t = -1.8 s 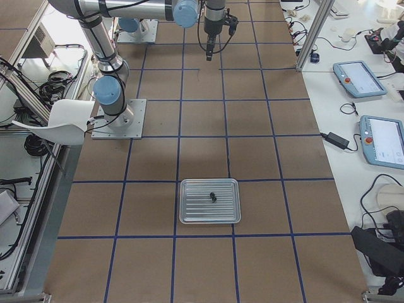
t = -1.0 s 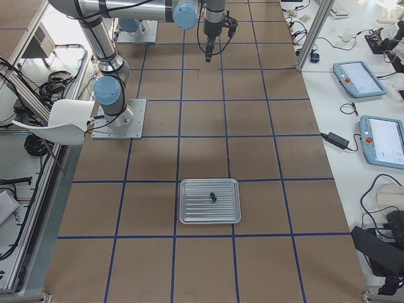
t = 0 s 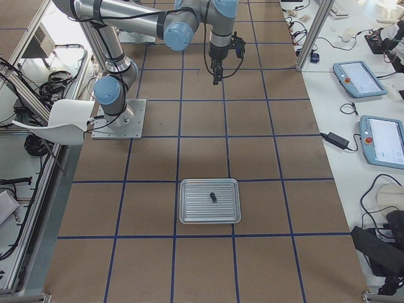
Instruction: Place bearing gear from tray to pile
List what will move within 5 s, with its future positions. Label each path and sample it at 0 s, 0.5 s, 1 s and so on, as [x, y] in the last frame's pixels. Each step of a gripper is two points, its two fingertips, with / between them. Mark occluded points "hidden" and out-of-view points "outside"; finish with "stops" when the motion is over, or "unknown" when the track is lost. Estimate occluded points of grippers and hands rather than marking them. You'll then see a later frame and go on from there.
small black bearing gear: [212, 195] [212, 195] [212, 195] [212, 195] [212, 195] [212, 195] [212, 195] [212, 195] [217, 182] [224, 161] [232, 139]
robot's right gripper: [213, 68]/[215, 83] [212, 89]/[220, 105] [207, 126]/[223, 139] [206, 165]/[226, 171] [210, 185]/[229, 184] [208, 193]/[227, 191] [206, 194]/[223, 192] [208, 195]/[220, 193] [213, 197]/[218, 196] [214, 186]/[219, 185] [229, 143]/[234, 144]

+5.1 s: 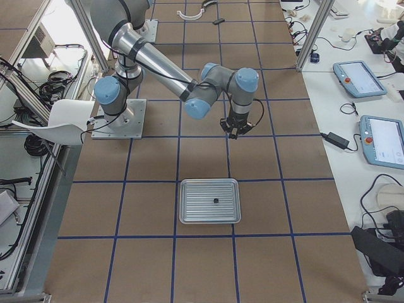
small black bearing gear: [233, 137] [227, 112] [221, 87] [215, 62] [212, 62] stops
robot's left gripper: outside outside outside outside outside outside/[213, 2] [204, 12]/[204, 20] [201, 32]/[201, 41] [204, 47]/[205, 56] [206, 53]/[207, 62] [209, 56]/[211, 65]
robot's right gripper: [230, 138]/[235, 139] [233, 97]/[237, 98] [222, 71]/[225, 72] [212, 60]/[214, 62] [207, 61]/[208, 63] [208, 61]/[210, 64] [221, 59]/[225, 70] [233, 83]/[232, 95] [236, 113]/[231, 127] [224, 147]/[220, 164] [219, 178]/[217, 197]

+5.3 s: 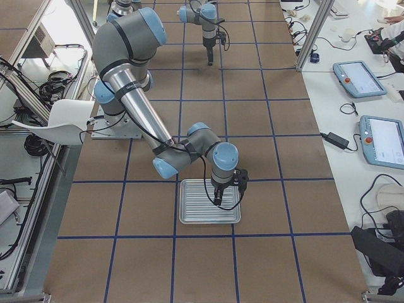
small black bearing gear: [210, 64] [211, 61] [212, 57] [213, 36] [213, 20] hidden hidden hidden hidden hidden hidden
small black bearing gear: [216, 201] [217, 204] [218, 205] [223, 186] [226, 164] [226, 132] [225, 100] [223, 73] [211, 66] [210, 65] [208, 65]
robot's left gripper: [209, 57]/[210, 66] [209, 62]/[210, 65] [212, 56]/[212, 58] [214, 36]/[214, 38] [212, 18]/[212, 20] [209, 14]/[209, 16] [210, 10]/[209, 16] [215, 8]/[215, 16] [222, 0]/[223, 9] outside/[219, 3] outside
robot's right gripper: [221, 188]/[219, 207] [220, 192]/[218, 209] [218, 198]/[217, 204] [219, 194]/[219, 199] [228, 158]/[227, 163] [238, 119]/[236, 123] [234, 88]/[232, 91] [223, 68]/[221, 71] [211, 64]/[209, 66] [207, 64]/[206, 67] [217, 59]/[212, 68]

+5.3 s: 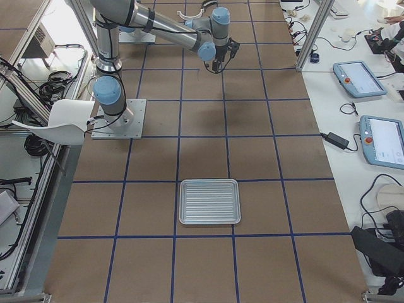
robot's left gripper: outside/[214, 0] [215, 19]/[217, 27] [210, 51]/[212, 60] [205, 62]/[206, 71] [207, 65]/[207, 70] [209, 63]/[209, 66] [213, 45]/[214, 48] [216, 22]/[216, 25] [216, 12]/[215, 14] [212, 11]/[211, 12] [209, 11]/[209, 13]
robot's right gripper: [222, 62]/[216, 73] [216, 69]/[212, 81] [216, 61]/[212, 73] [215, 57]/[211, 69] [210, 52]/[207, 64] [210, 49]/[207, 61] stops

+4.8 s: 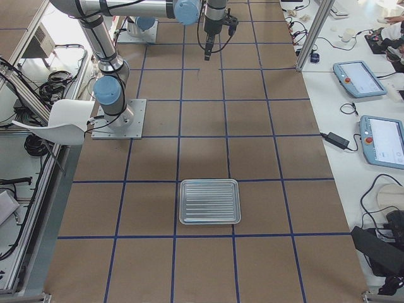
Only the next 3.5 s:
robot's left gripper: [210, 11]/[209, 13] [209, 12]/[208, 14] [209, 10]/[208, 14] outside/[215, 6] outside outside stops

